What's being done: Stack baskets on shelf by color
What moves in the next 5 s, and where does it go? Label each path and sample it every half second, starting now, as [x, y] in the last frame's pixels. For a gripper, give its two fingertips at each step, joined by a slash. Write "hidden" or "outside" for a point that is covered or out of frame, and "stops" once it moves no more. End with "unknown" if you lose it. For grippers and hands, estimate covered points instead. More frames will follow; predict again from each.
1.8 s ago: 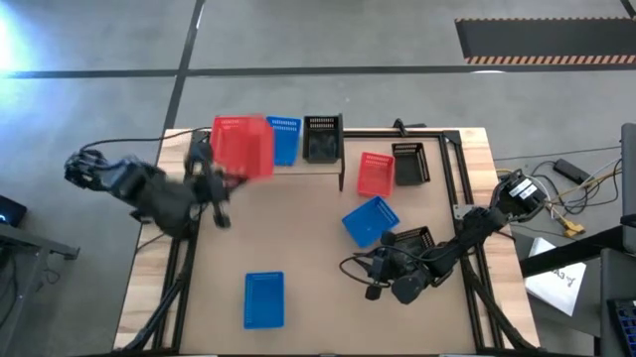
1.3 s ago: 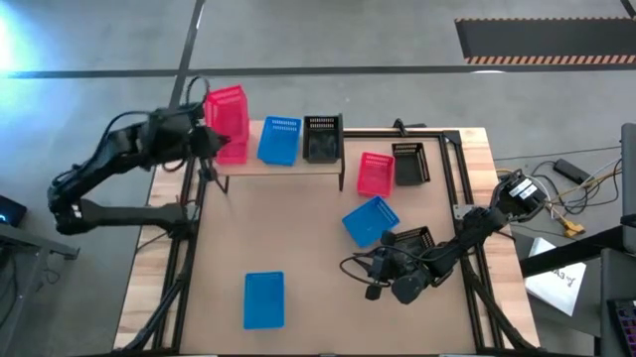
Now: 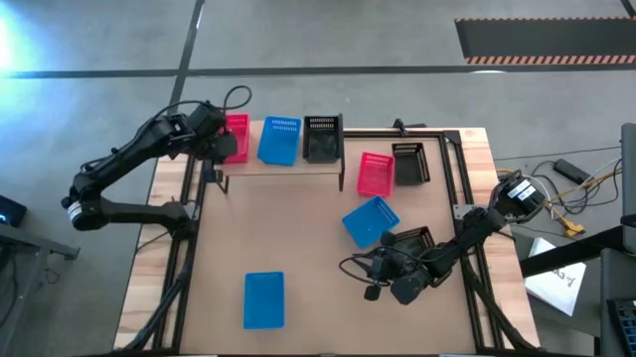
robot's left gripper: [229, 150]/[229, 153] [226, 135]/[229, 144] [236, 151]/[236, 153] [255, 135]/[256, 137] [273, 132]/[273, 134] [257, 130]/[258, 132] [270, 136]/[271, 138] [273, 140]/[274, 142] [283, 219]/[284, 222] [289, 255]/[289, 257] [290, 257]/[290, 259]
robot's right gripper: [352, 258]/[352, 256] [352, 258]/[352, 256] [352, 258]/[352, 256] [350, 256]/[351, 254] [349, 254]/[349, 251] [349, 254]/[350, 251] [349, 254]/[350, 251] [360, 258]/[361, 255] [387, 244]/[387, 241] [390, 195]/[394, 187] [404, 186]/[406, 180]

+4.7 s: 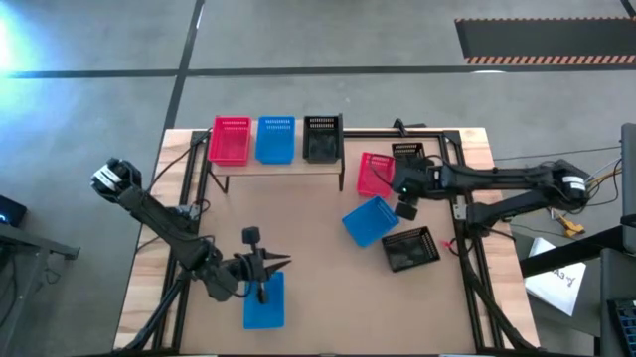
black plastic basket: [410, 164] [411, 164] [413, 163] [400, 153] [326, 134] [324, 136] stops
robot's right gripper: [399, 189]/[402, 182] [406, 183]/[407, 179] [405, 184]/[405, 184] [393, 173]/[393, 173] [327, 158]/[327, 158] [321, 149]/[321, 149] [321, 149]/[322, 142] [325, 164]/[326, 158] [348, 130]/[348, 129] [341, 132]/[341, 132] [347, 127]/[347, 127]

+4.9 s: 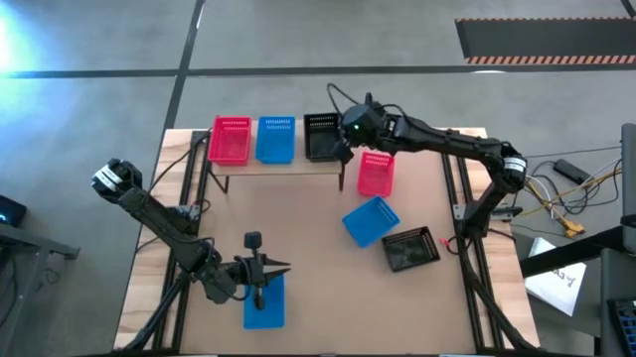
blue plastic basket: [264, 299] [264, 299] [264, 299] [264, 299] [264, 299] [264, 299] [264, 299] [264, 299] [264, 295] [271, 281] [273, 280]
robot's left gripper: [290, 265]/[290, 268] [290, 265]/[290, 268] [290, 266]/[290, 268] [289, 267]/[289, 270] [290, 267]/[290, 270] [290, 269]/[290, 271] [268, 322]/[267, 324] [270, 336]/[268, 342] [263, 328]/[261, 346] [268, 324]/[267, 334] [263, 304]/[260, 315]
robot's right gripper: [345, 127]/[345, 127] [342, 133]/[342, 133] [347, 134]/[347, 134] [376, 222]/[376, 222] [404, 269]/[405, 266] [357, 254]/[362, 243] [341, 259]/[344, 249] [350, 266]/[352, 256] [361, 264]/[363, 256] [358, 259]/[361, 252] [356, 258]/[360, 252]

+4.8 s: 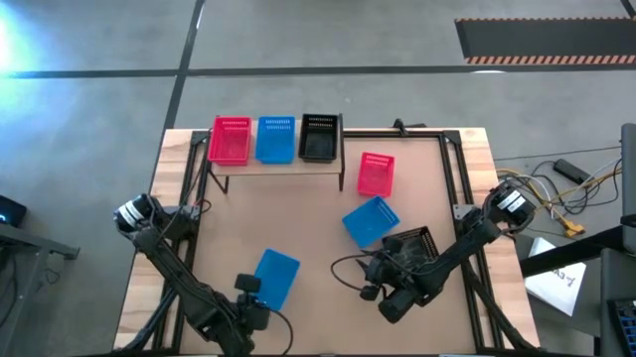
blue plastic basket: [273, 280] [273, 280] [280, 280] [283, 229] [281, 171] [275, 126] [275, 127] [277, 137] stops
robot's left gripper: [261, 310]/[259, 317] [265, 294]/[261, 308] [272, 299]/[272, 299] [283, 271]/[283, 271] [281, 163]/[281, 163] [278, 144]/[278, 144] [277, 145]/[277, 145] [275, 144]/[277, 151] [288, 170]/[288, 180] [307, 247]/[304, 257] [304, 255]/[302, 265]
robot's right gripper: [357, 258]/[360, 251] [356, 257]/[359, 251] [356, 256]/[359, 249] [356, 255]/[359, 248] [355, 251]/[359, 245] [354, 250]/[358, 244] [354, 250]/[358, 243] [354, 250]/[358, 243] [359, 253]/[362, 247] [376, 251]/[380, 242] [389, 216]/[394, 208]

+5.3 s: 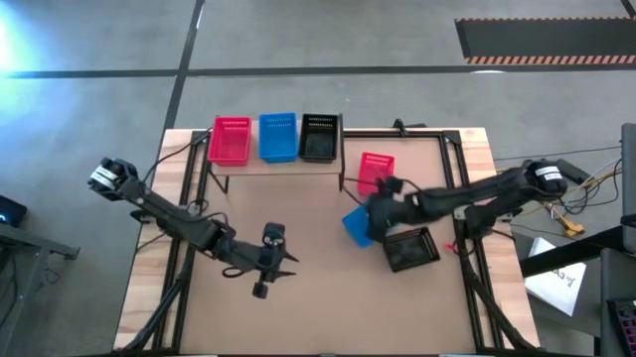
black plastic basket: [410, 249] [410, 249] [410, 249] [410, 249] [414, 246] [417, 243] [417, 243] [414, 248] [384, 258] [325, 196] [323, 167]
robot's left gripper: [298, 262]/[296, 273] [265, 255]/[265, 266] [264, 252]/[264, 262] [265, 251]/[265, 262] [265, 251]/[266, 261] [266, 252]/[266, 262] [266, 252]/[266, 262] [266, 252]/[266, 262] [267, 251]/[267, 261] stops
robot's right gripper: [364, 209]/[368, 199] [369, 196]/[373, 186] [389, 259]/[392, 252] [386, 259]/[391, 251] [387, 257]/[391, 251] [394, 259]/[399, 251] [395, 257]/[398, 252] [397, 259]/[399, 255] [383, 299]/[383, 298] [321, 202]/[321, 202] [320, 152]/[320, 152]

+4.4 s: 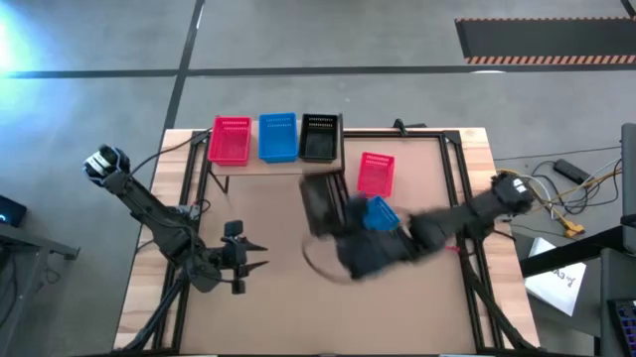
black plastic basket: [326, 202] [324, 173] [321, 144] [321, 139] stops
robot's left gripper: [267, 250]/[268, 260] [271, 252]/[272, 262] [271, 253]/[273, 263] [271, 253]/[273, 263] [271, 253]/[273, 263] [271, 253]/[273, 263] [271, 253]/[273, 263] [271, 253]/[273, 263] [283, 259]/[284, 269] [335, 252]/[332, 261] [352, 247]/[346, 263]
robot's right gripper: [331, 230]/[331, 230] [318, 151]/[318, 151] [320, 154]/[320, 153] [327, 141]/[329, 133] [344, 127]/[344, 127] [340, 124]/[340, 124] [339, 129]/[339, 129] [352, 135]/[352, 135] [387, 222]/[387, 222] [407, 207]/[407, 207] [374, 215]/[374, 215]

